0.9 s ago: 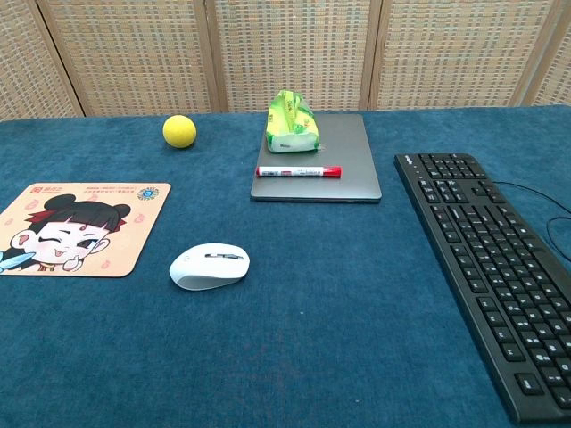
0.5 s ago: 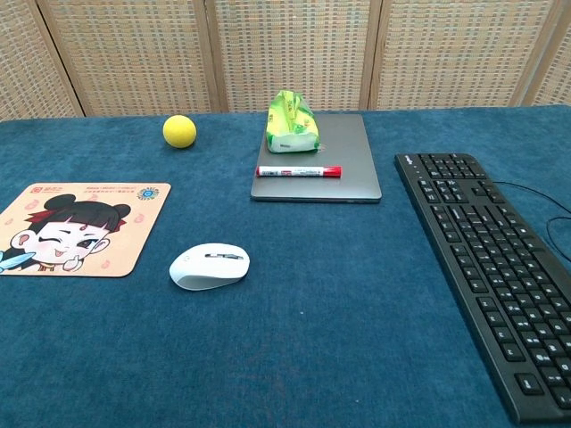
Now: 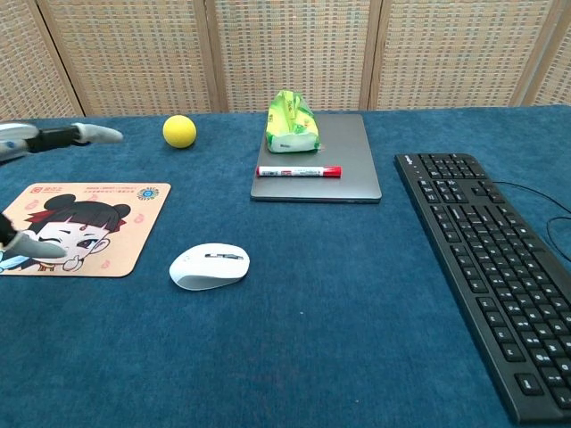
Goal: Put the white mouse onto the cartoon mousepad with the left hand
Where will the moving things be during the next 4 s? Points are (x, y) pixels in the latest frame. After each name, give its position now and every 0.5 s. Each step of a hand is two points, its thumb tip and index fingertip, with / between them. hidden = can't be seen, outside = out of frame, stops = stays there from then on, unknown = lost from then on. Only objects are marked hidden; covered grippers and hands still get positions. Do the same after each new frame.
white computer mouse: (210, 267) (210, 267) (210, 267) (205, 259) (151, 224) (94, 216) (64, 225) stops
five-fingered robot hand: (65, 253)/(122, 137) (185, 276)/(223, 178) (212, 291)/(241, 212) (210, 281)/(224, 230) (163, 237)/(161, 202) (111, 223)/(97, 197) (83, 233)/(57, 196) (78, 189)/(47, 138) (27, 114)/(9, 64)

